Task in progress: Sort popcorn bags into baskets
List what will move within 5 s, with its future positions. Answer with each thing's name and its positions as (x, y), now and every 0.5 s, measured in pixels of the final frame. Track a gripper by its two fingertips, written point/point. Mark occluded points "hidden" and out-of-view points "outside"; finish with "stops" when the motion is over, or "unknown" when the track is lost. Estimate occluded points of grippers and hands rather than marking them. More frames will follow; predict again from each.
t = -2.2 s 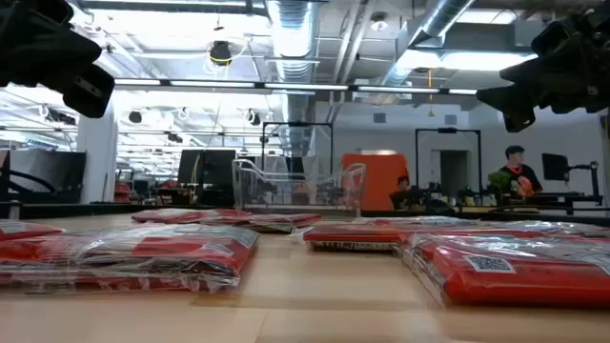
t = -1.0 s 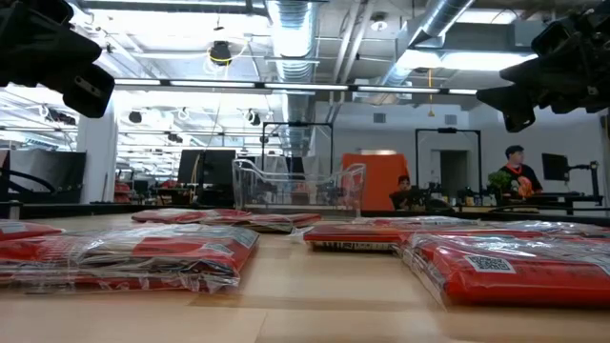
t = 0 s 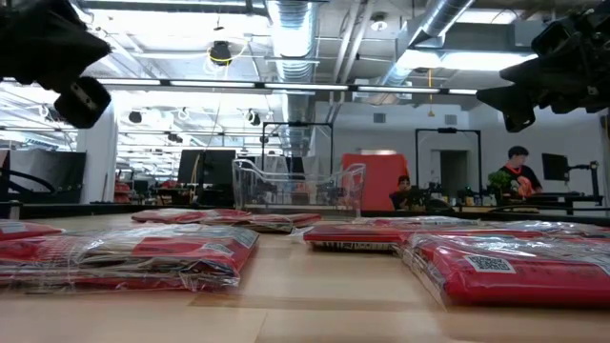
robot's left gripper: (105, 42)/(105, 42) (146, 83)/(146, 83) (147, 81)/(147, 72) (147, 73)/(146, 47) (147, 69)/(145, 43) (147, 70)/(145, 37) (151, 49)/(146, 10) (234, 28)/outside (329, 127)/(349, 93) (346, 200)/(376, 179) (352, 209)/(373, 197)
robot's right gripper: (499, 82)/(476, 104) (490, 89)/(471, 103) (488, 76)/(470, 99) (484, 13)/(469, 51) (463, 74)/(470, 98) (438, 137)/(424, 142) (433, 149)/(441, 162) (456, 172)/(473, 185) (435, 180)/(451, 195) (438, 191)/(453, 205) (435, 191)/(451, 205)

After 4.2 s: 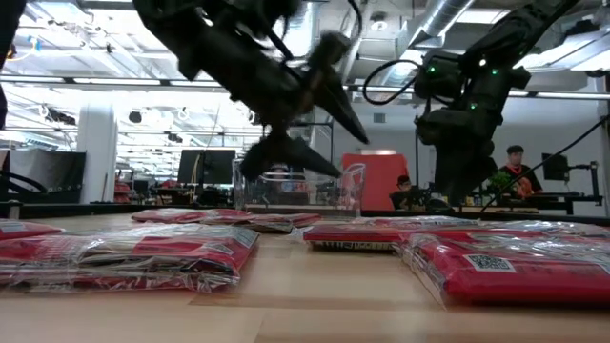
red popcorn bag: (416, 224) (416, 224) (416, 224) (415, 224) (412, 223) (410, 223) (409, 217) (387, 165) (327, 123) (285, 143) (282, 174)
clear plastic basket: (298, 191) (298, 191) (298, 191) (298, 191) (298, 191) (298, 191) (298, 191) (298, 191) (298, 191) (286, 191) (282, 191)
robot's left gripper: (347, 170)/(370, 138) (341, 193)/(371, 176) (350, 224)/(365, 215) (347, 234)/(361, 226) (346, 234)/(360, 226) (345, 234)/(360, 227) (360, 220)/(372, 211) (377, 144)/(380, 140) (334, 61)/(334, 61) (266, 29)/(266, 29) (248, 25)/(248, 25)
robot's right gripper: (435, 190)/(451, 205) (437, 191)/(452, 204) (438, 202)/(456, 216) (432, 208)/(451, 224) (420, 209)/(436, 229) (426, 219)/(433, 227) (431, 221)/(431, 221) (405, 163)/(405, 163) (338, 91)/(338, 91) (305, 124)/(306, 125) (309, 130)/(320, 140)

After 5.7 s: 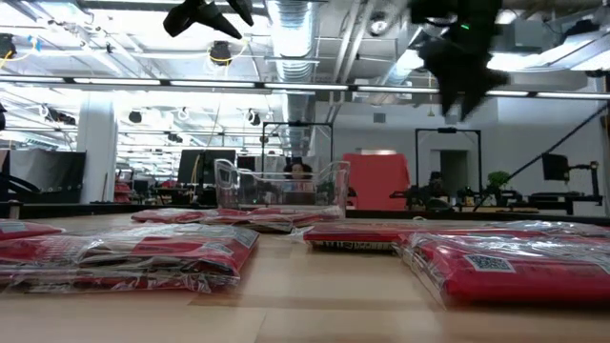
red popcorn bag: (551, 232) (551, 232) (551, 232) (552, 230) (553, 229) (491, 179) (414, 116) (361, 115) (325, 154) (289, 192) (289, 192)
robot's left gripper: (243, 35)/(252, 24) (244, 35)/(254, 20) (244, 35)/(254, 20) (243, 35)/(253, 20) (241, 37)/(252, 22) (241, 37)/(251, 23) (240, 37)/(250, 22) (236, 29)/(244, 12) (194, 19)/(202, 3) (176, 29)/(184, 16) (171, 33)/(179, 21)
robot's right gripper: (445, 119)/(464, 124) (501, 177)/(539, 180) (520, 213)/(563, 207) (533, 235)/(571, 230) (549, 231)/(553, 230) (507, 194)/(508, 194) (410, 112)/(410, 112) (339, 88)/(339, 88) (300, 126)/(300, 126) (289, 116)/(293, 117) (274, 158)/(286, 161)

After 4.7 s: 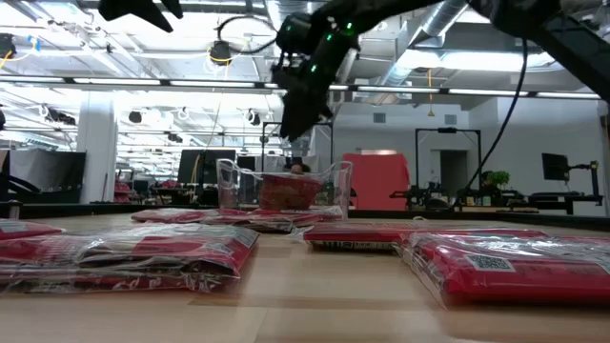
red popcorn bag: (284, 212) (284, 212) (284, 212) (284, 212) (284, 212) (284, 212) (284, 212) (293, 213) (298, 213) stops
robot's left gripper: (175, 30)/(183, 17) (170, 34)/(178, 22) (165, 37)/(173, 26) (164, 38)/(172, 28) (160, 40)/(168, 30) (160, 41)/(168, 31) (158, 42)/(165, 33) (158, 42)/(165, 33) (155, 44)/(162, 35) (142, 45)/(150, 36) (128, 48)/(137, 40)
robot's right gripper: (280, 138)/(289, 142) (278, 159)/(289, 161) (310, 173)/(319, 170) (259, 130)/(271, 135) (255, 136)/(262, 140) (250, 141)/(254, 142) (250, 168)/(252, 169) (292, 188)/(294, 188) (281, 101)/(283, 106) (196, 134)/(215, 145) (211, 205)/(235, 210)

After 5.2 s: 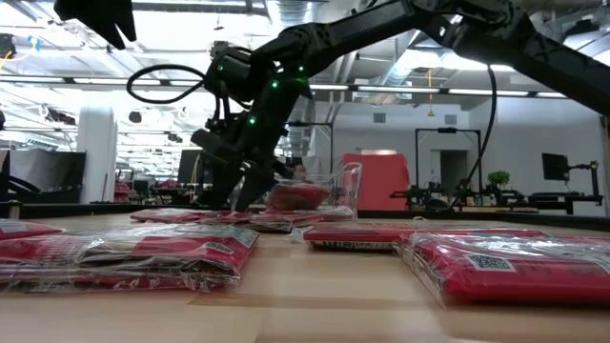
red popcorn bag: (191, 216) (188, 215) (205, 176) (222, 138) (252, 139) (291, 167) (298, 187) (296, 193) stops
red popcorn bag: (263, 223) (270, 223) (274, 223) (278, 224) stops
robot's left gripper: (128, 48)/(137, 40) (128, 48)/(137, 40) (128, 48)/(137, 40) (126, 49)/(135, 42) (126, 49)/(135, 42) (126, 50)/(137, 43) (126, 50)/(137, 43) (126, 50)/(137, 43) (126, 49)/(136, 43) (126, 50)/(137, 42) (170, 95)/(179, 74)
robot's right gripper: (215, 206)/(239, 210) (215, 221)/(234, 225) (222, 220)/(222, 220) (234, 141)/(234, 141) (312, 143)/(312, 143) (319, 152)/(319, 152) (322, 168)/(320, 167) (312, 128)/(313, 130) (315, 92)/(302, 103) (341, 162)/(333, 170) (343, 177)/(356, 189)

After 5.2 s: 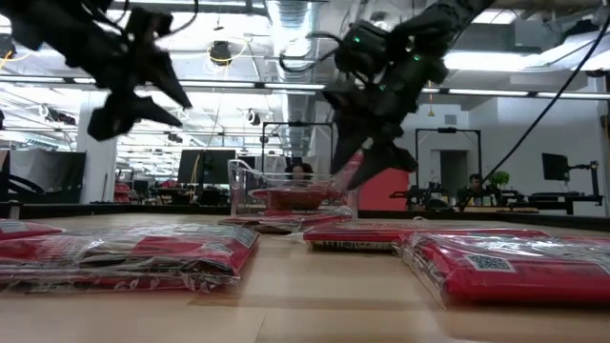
red popcorn bag: (279, 224) (279, 224) (279, 224) (282, 224) (284, 223) (286, 221) (285, 185) (294, 145) (322, 135) (318, 165) (315, 190)
red popcorn bag: (419, 238) (419, 238) (419, 238) (419, 238) (419, 238) (419, 238) (427, 239) (435, 240) stops
robot's left gripper: (185, 121)/(192, 105) (218, 159)/(220, 156) (243, 205)/(243, 205) (259, 240)/(259, 240) (252, 246)/(252, 246) (252, 246)/(252, 246) (245, 203)/(245, 203) (218, 102)/(218, 102) (193, 101)/(193, 101) (187, 113)/(187, 113) (189, 114)/(189, 114)
robot's right gripper: (331, 173)/(349, 189) (334, 201)/(355, 212) (332, 200)/(353, 211) (324, 203)/(345, 216) (299, 212)/(317, 228) (306, 219)/(311, 225) (300, 182)/(300, 182) (307, 122)/(307, 122) (331, 123)/(331, 123) (322, 154)/(321, 154) (313, 144)/(311, 141)

